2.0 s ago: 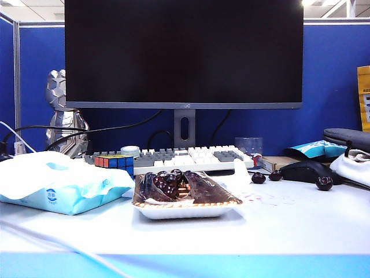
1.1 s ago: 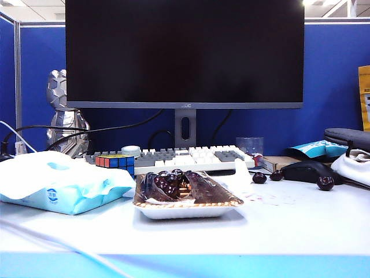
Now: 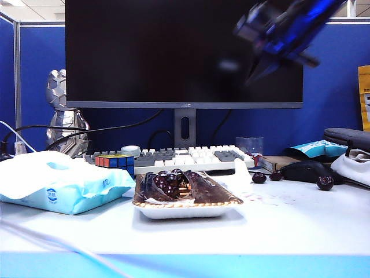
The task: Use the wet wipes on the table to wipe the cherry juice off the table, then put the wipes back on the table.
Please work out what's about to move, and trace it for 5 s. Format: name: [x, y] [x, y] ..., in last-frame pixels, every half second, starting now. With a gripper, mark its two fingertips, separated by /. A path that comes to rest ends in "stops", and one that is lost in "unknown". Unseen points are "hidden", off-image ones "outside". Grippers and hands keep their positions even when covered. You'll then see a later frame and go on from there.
white wet wipe: [234, 179] [234, 179] [233, 181] [236, 180] [237, 182] [238, 182] [237, 181] [252, 187] [282, 197] [267, 192] [273, 197]
robot's right gripper: [247, 81]/[247, 82] [229, 154]/[243, 157] [221, 169]/[237, 171] [228, 171]/[244, 173] [229, 159]/[244, 160] [232, 164]/[248, 165] [236, 179]/[251, 179] [251, 188]/[252, 188] [290, 208]/[291, 208] [272, 199]/[273, 199] [291, 210]/[291, 210]

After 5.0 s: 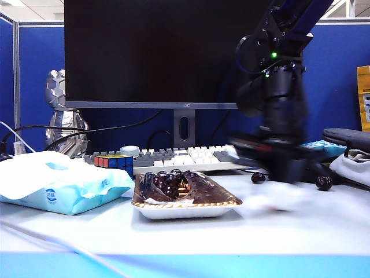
white wet wipe: [274, 197] [266, 194] [258, 190] [275, 185] [323, 185] [317, 186] [283, 192] [330, 198] [324, 190] [276, 185] [239, 185]
dark cherry: [258, 178] hidden hidden hidden [287, 179] [286, 179] hidden [257, 177] [257, 177] hidden [257, 177]
dark cherry: [324, 183] [324, 183] [324, 183] [324, 183] hidden hidden [353, 184] hidden hidden [340, 180] [340, 180]
robot's right gripper: [282, 210]/[282, 210] [314, 196]/[315, 196] [284, 210]/[285, 210] [295, 190]/[296, 190] [347, 193]/[347, 192] [367, 194]/[367, 194] [260, 194]/[261, 194] [349, 208]/[350, 207] [367, 195]/[367, 194] [281, 191]/[282, 191] [239, 190]/[239, 191]

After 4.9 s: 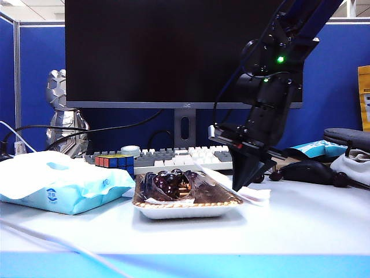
white wet wipe: [236, 186] [257, 182] [274, 186] [299, 197] [326, 198] [305, 188] [278, 189] [267, 189] stops
dark cherry: [257, 177] hidden hidden [263, 179] [263, 178] [261, 178] [249, 175] [245, 174] stops
robot's right gripper: [237, 191]/[237, 191] [289, 183]/[289, 183] [261, 193]/[261, 193] [286, 210]/[287, 210] [348, 207]/[349, 207] [302, 189]/[302, 189] [272, 189]/[283, 186] [261, 144]/[275, 142] [277, 45]/[277, 45] outside outside

